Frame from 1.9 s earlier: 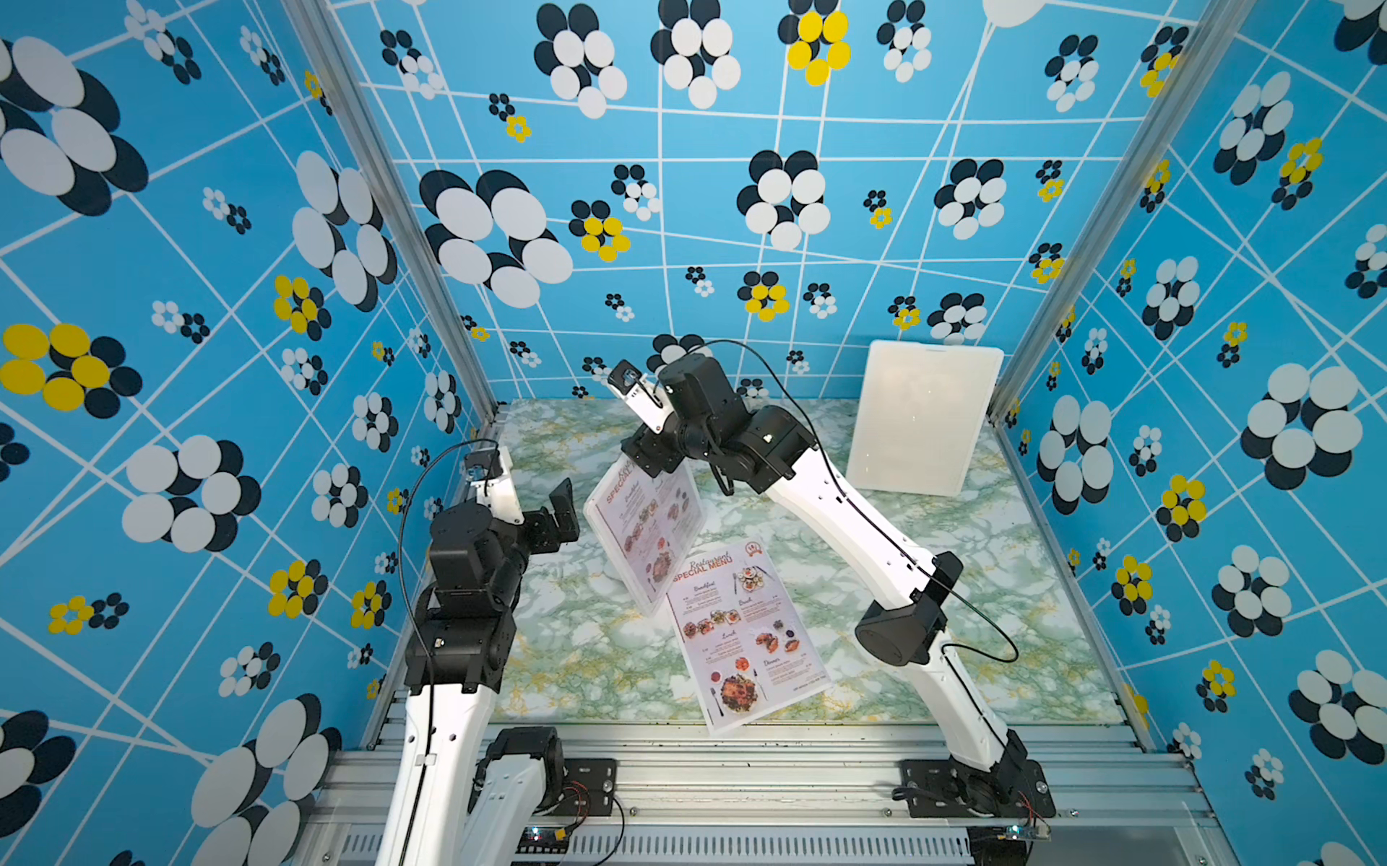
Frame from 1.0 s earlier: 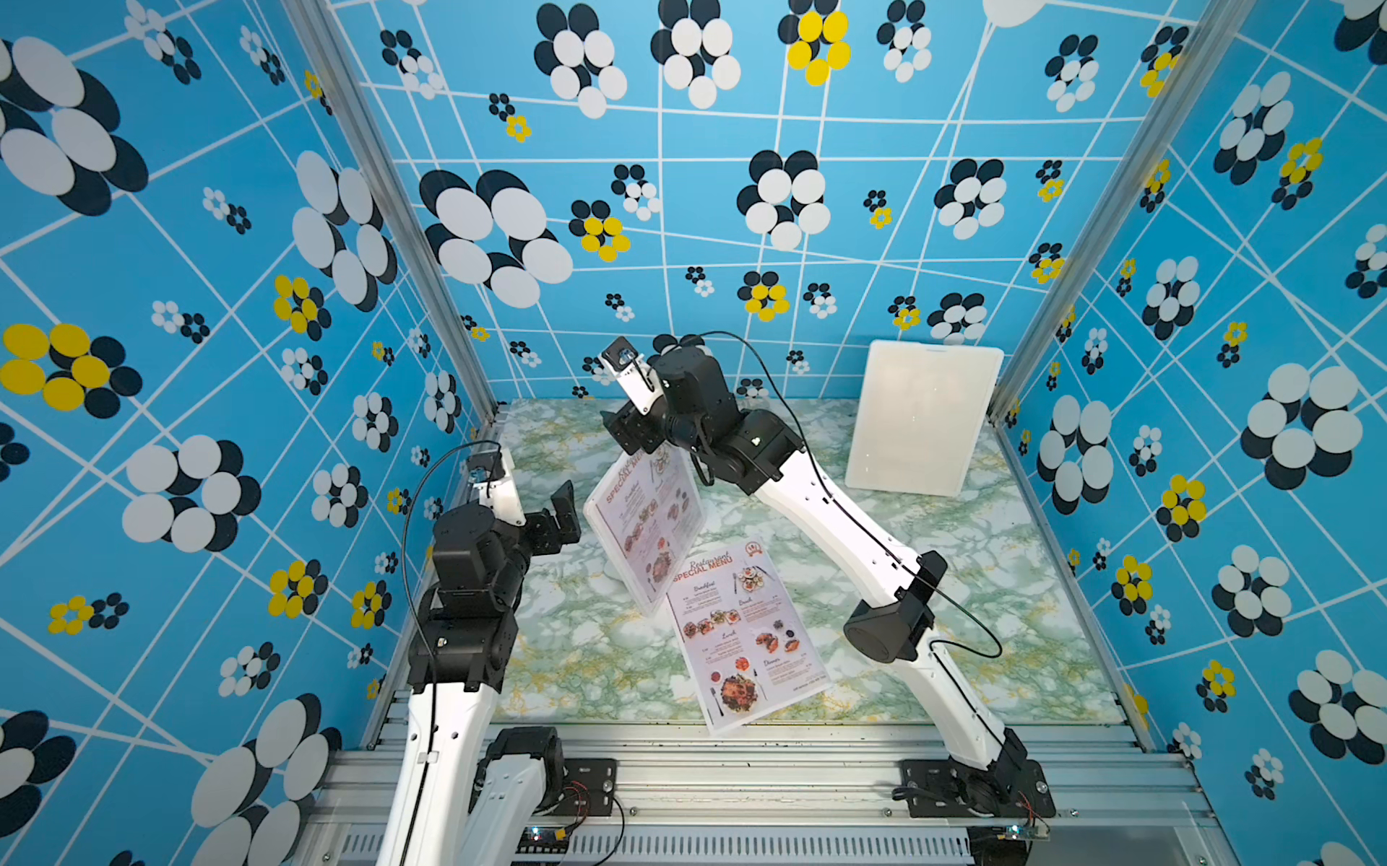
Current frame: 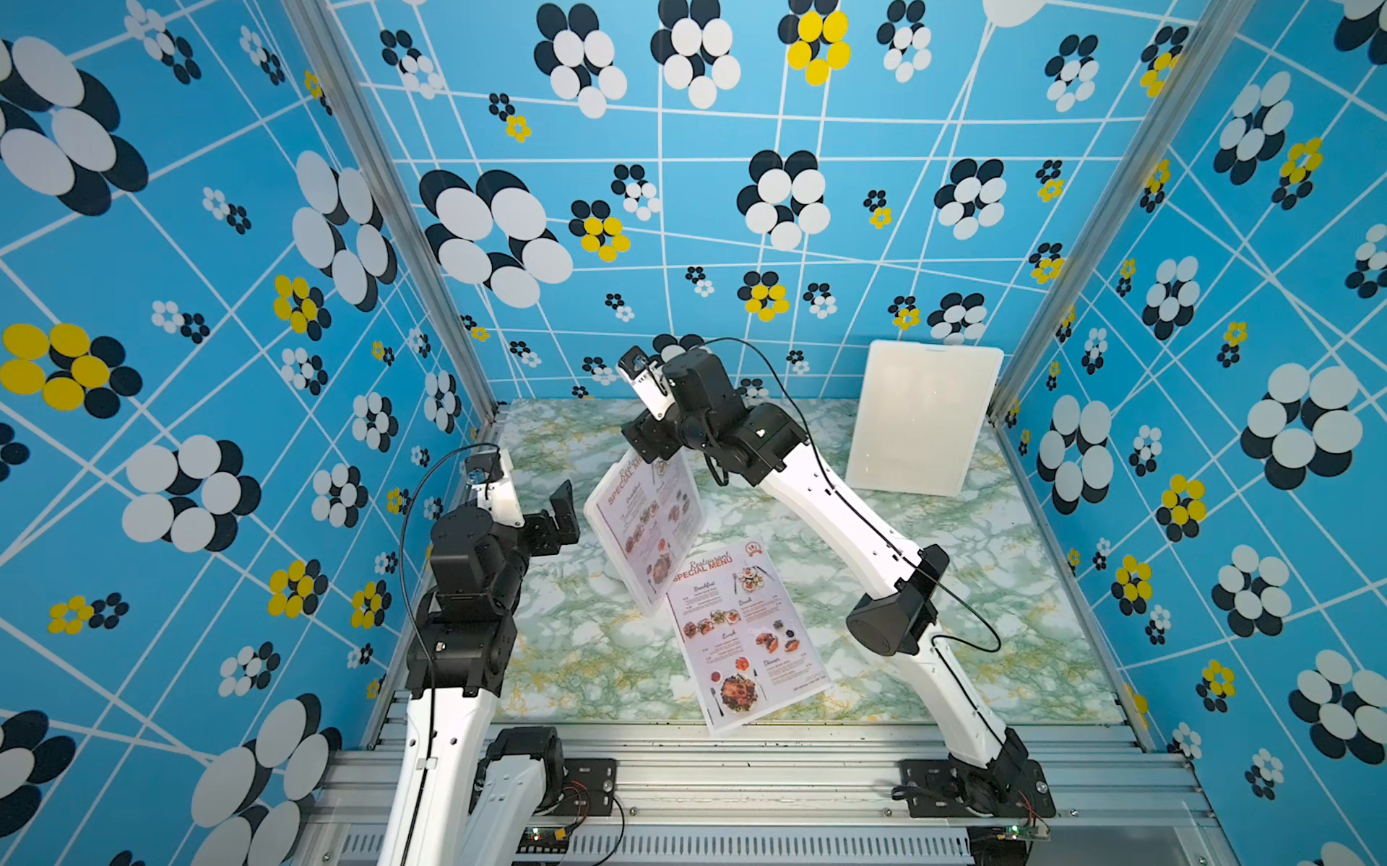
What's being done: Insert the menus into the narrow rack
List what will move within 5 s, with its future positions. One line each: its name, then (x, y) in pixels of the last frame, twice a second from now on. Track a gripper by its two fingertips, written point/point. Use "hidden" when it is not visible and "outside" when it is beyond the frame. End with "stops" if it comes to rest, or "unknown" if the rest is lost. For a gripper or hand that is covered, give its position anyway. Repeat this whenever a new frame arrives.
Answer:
menu holder with printed menu: (646, 511) (646, 511) (644, 511) (638, 502) (611, 483) (574, 458) stops
pink special menu sheet: (741, 632) (741, 632) (741, 632) (734, 635) (696, 619) (652, 591) stops
robot's left gripper: (503, 491)/(568, 485) (508, 481)/(573, 479) (572, 558)/(623, 556) (592, 577)/(640, 564) (574, 560)/(619, 540) (571, 559)/(616, 540) (638, 510)/(694, 522) (754, 452)/(797, 469) (812, 437)/(848, 449) (799, 421)/(832, 409) (799, 442)/(833, 428)
robot's right gripper: (626, 427)/(665, 390) (643, 423)/(685, 386) (717, 504)/(762, 475) (665, 566)/(706, 555) (632, 541)/(672, 537) (601, 482)/(639, 482) (709, 453)/(755, 450) (880, 516)/(933, 527) (960, 542)/(1001, 580) (980, 498)/(1007, 541) (984, 461)/(1000, 504)

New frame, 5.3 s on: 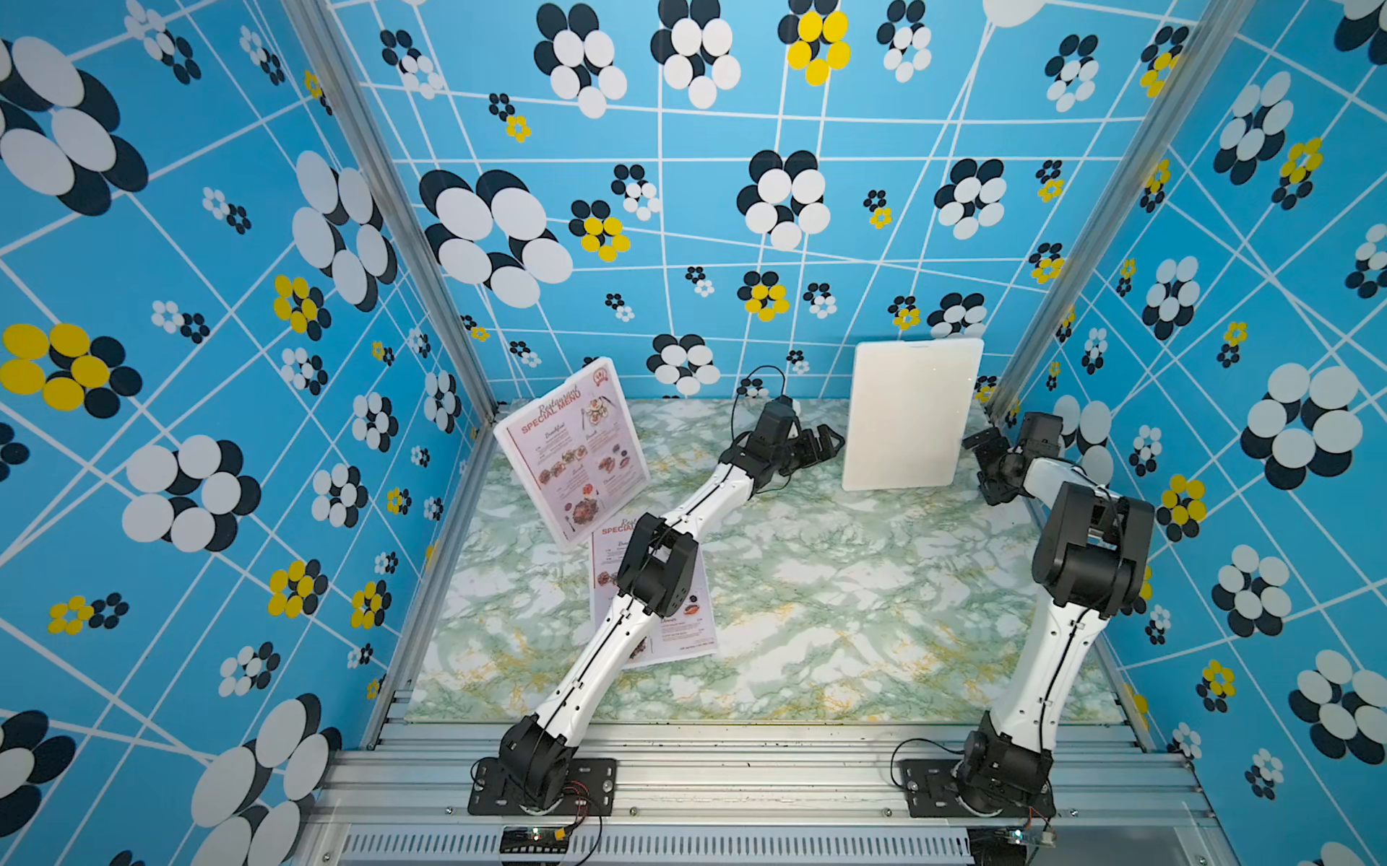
blank white menu holder: (910, 414) (893, 411) (893, 411) (887, 413) (877, 417) (852, 425) (829, 430) (817, 433) (794, 452) (786, 488) (784, 520)
robot's left gripper: (810, 453)/(844, 440) (799, 469)/(834, 456) (785, 455)/(823, 454) (825, 451)/(864, 469) (799, 450)/(837, 466) (759, 451)/(799, 466) (756, 429)/(790, 448) (783, 439)/(811, 460) (763, 473)/(793, 493) (750, 506)/(783, 530) (745, 524)/(781, 553)
robot's right gripper: (964, 443)/(980, 483) (925, 445)/(943, 483) (950, 445)/(967, 484) (954, 405)/(970, 441) (923, 407)/(941, 439) (900, 429)/(920, 460) (887, 417)/(910, 447) (869, 403)/(893, 432) (843, 457)/(870, 485) (844, 503)/(877, 531) (849, 526)/(889, 549)

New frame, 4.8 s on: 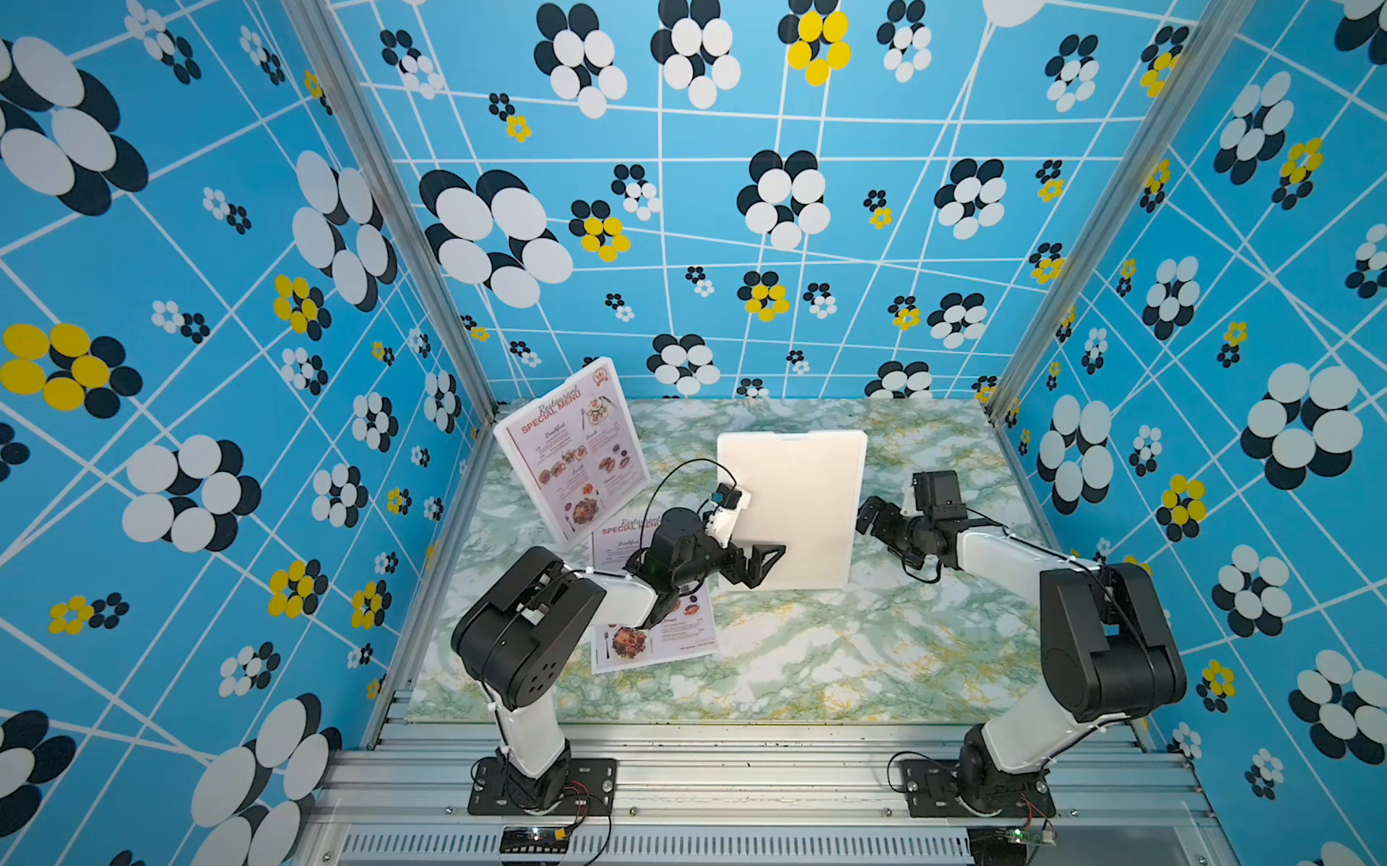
robot's left gripper: (751, 524)/(785, 551) (726, 496)/(766, 531) (699, 506)/(743, 532) (727, 485)/(768, 513) (702, 471)/(749, 502) (574, 595)/(621, 574) (566, 643)/(607, 607) (569, 629)/(609, 593) (583, 607)/(621, 573) (587, 600)/(625, 568) (581, 596)/(618, 563)
robot's right gripper: (850, 519)/(887, 544) (862, 492)/(907, 513) (869, 488)/(916, 508) (872, 503)/(919, 522) (881, 493)/(931, 510) (729, 577)/(780, 558) (659, 588)/(708, 569) (664, 590)/(712, 574) (660, 580)/(708, 566) (641, 586)/(687, 572) (645, 587)/(666, 582)

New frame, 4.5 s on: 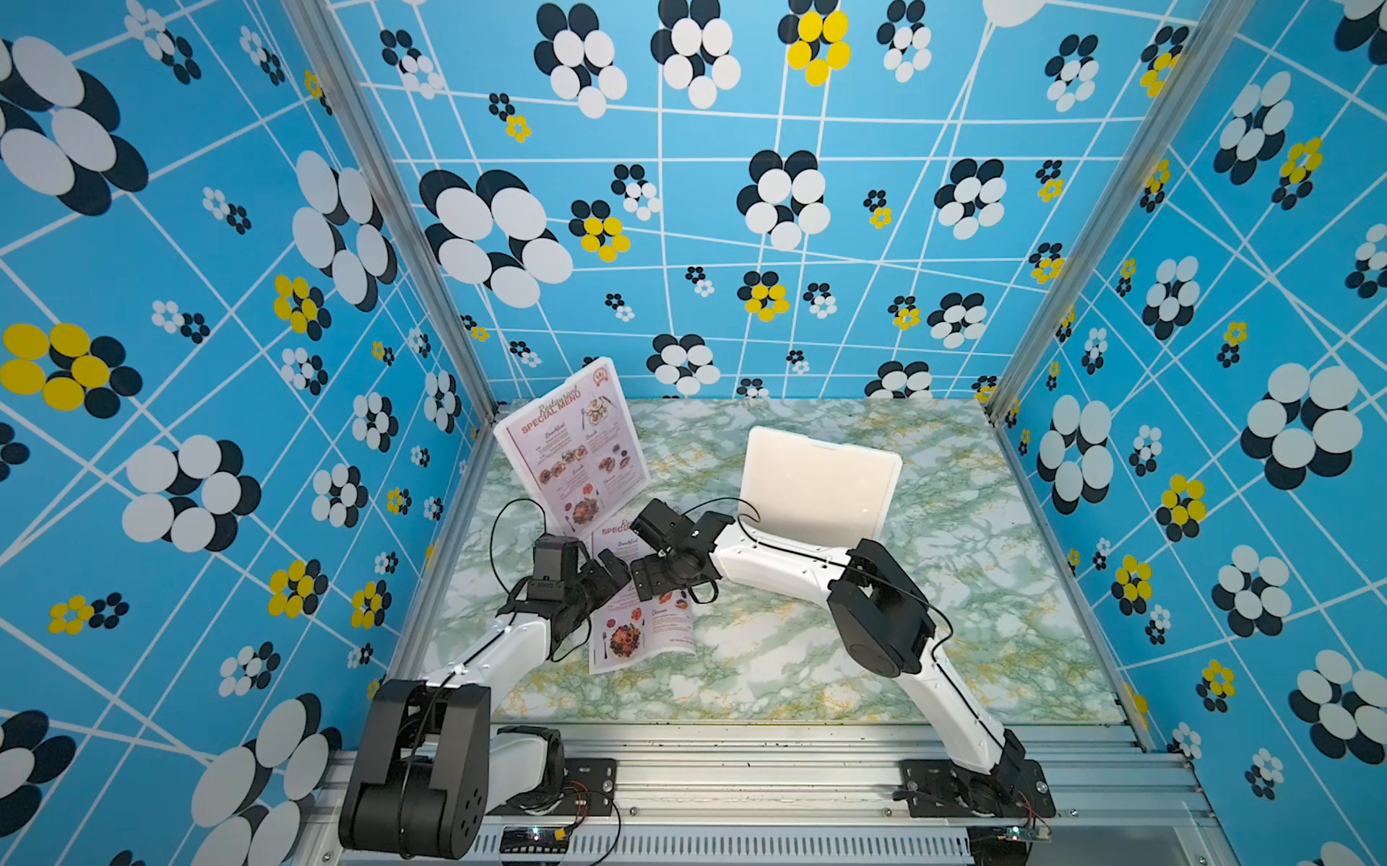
pink special menu sheet: (641, 589) (649, 572) (657, 555) (706, 489) (766, 410) (826, 331) (830, 329) (835, 328) (830, 329) (841, 324) (843, 322)
robot's left gripper: (587, 600)/(625, 568) (581, 596)/(618, 563) (571, 582)/(611, 553) (600, 559)/(637, 538) (689, 471)/(727, 476) (758, 368)/(783, 389) (796, 362)/(809, 379) (812, 369)/(818, 380) (818, 381)/(822, 389) (819, 367)/(822, 371) (820, 379)/(823, 383)
robot's right gripper: (641, 586)/(687, 572) (645, 587)/(666, 582) (661, 559)/(670, 556) (734, 444)/(742, 442) (845, 373)/(852, 370) (854, 332)/(860, 329) (851, 325)/(856, 322) (863, 321)/(868, 319) (862, 315)/(867, 313) (881, 304)/(886, 303) (878, 304)/(883, 303)

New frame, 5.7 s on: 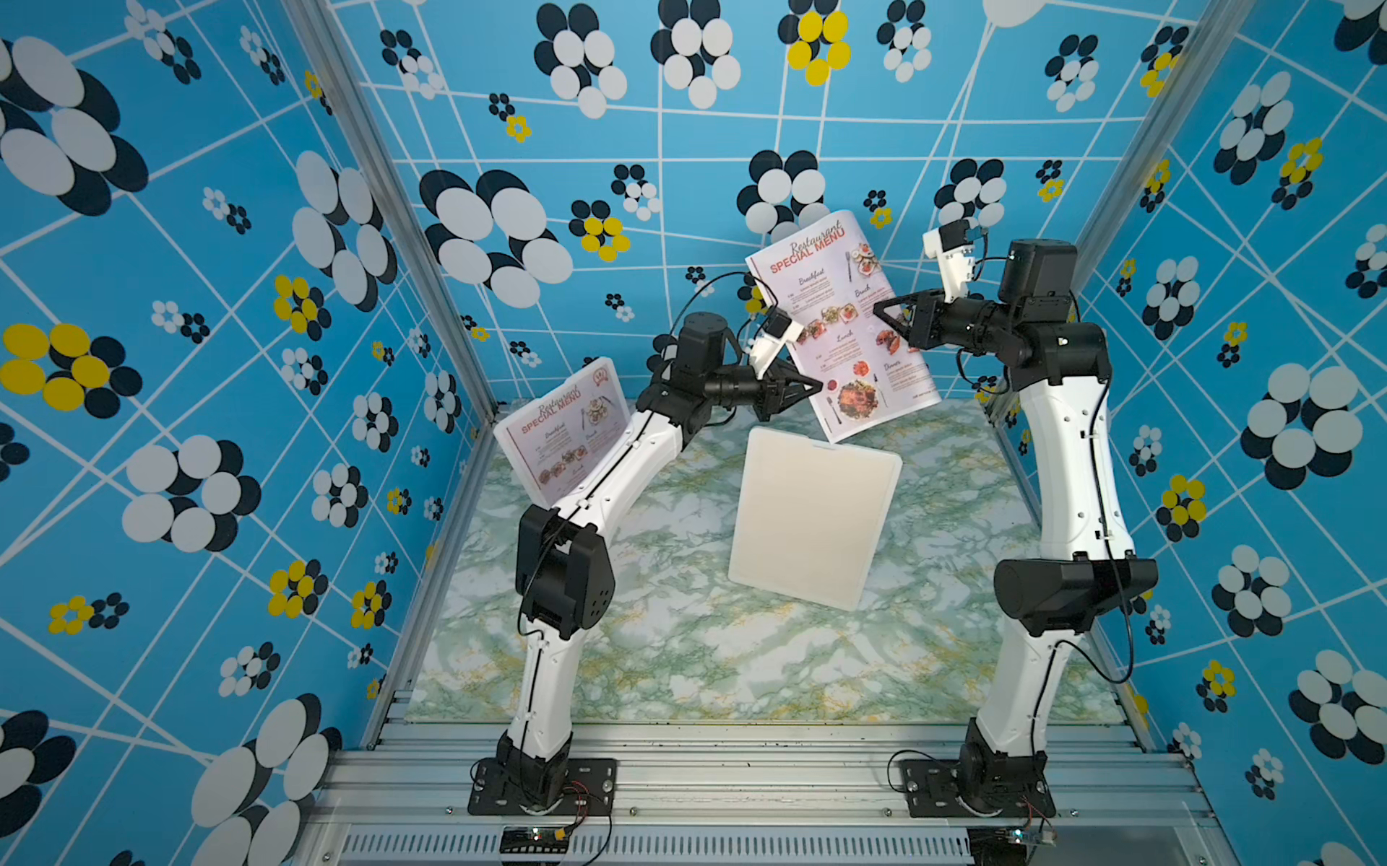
pink special menu sheet: (843, 325) (847, 325) (844, 326) (842, 328) (837, 328) (831, 329) (825, 327) (819, 333) (808, 340) stops
robot's left gripper: (819, 381)/(822, 386) (819, 383)/(822, 387) (817, 383)/(820, 387) (811, 384)/(814, 387) (808, 382)/(810, 386) (802, 389)/(804, 392) (797, 385)/(800, 388) (790, 394)/(793, 397) (782, 391)/(784, 394) (773, 394)/(775, 398) (770, 397)/(772, 401)
robot's right gripper: (876, 308)/(881, 307) (881, 307)/(885, 307) (879, 308)/(883, 307) (874, 311)/(878, 311) (867, 312)/(871, 312) (864, 313)/(869, 313) (856, 313)/(860, 313) (852, 318)/(857, 318) (830, 337)/(835, 337) (831, 343)/(834, 343) (832, 352)/(835, 352)

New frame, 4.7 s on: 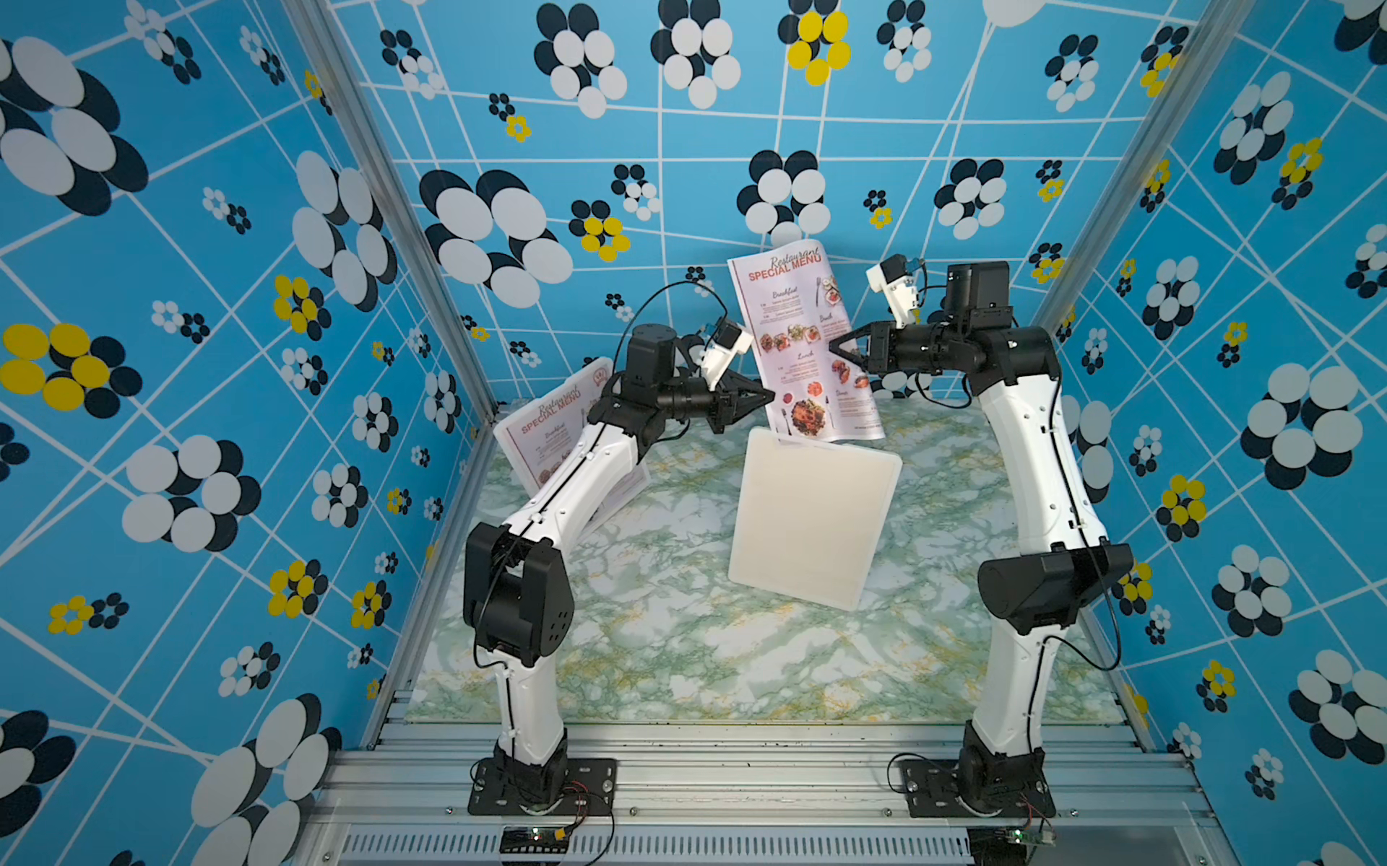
robot's left gripper: (771, 393)/(774, 396) (766, 396)/(769, 400) (760, 395)/(767, 405) (763, 379)/(777, 400) (780, 383)/(787, 393) (785, 399)/(786, 402) (782, 406)/(783, 407) (776, 418)/(776, 419) (770, 423)/(771, 425) stops
robot's right gripper: (831, 346)/(834, 346) (832, 352)/(835, 351) (830, 353)/(833, 353) (829, 355)/(832, 355) (829, 361)/(831, 360) (831, 364)/(834, 364) (829, 367)/(834, 366) (828, 368)/(834, 365) (834, 371)/(844, 366) (841, 397)/(856, 392) (844, 396)/(848, 393)

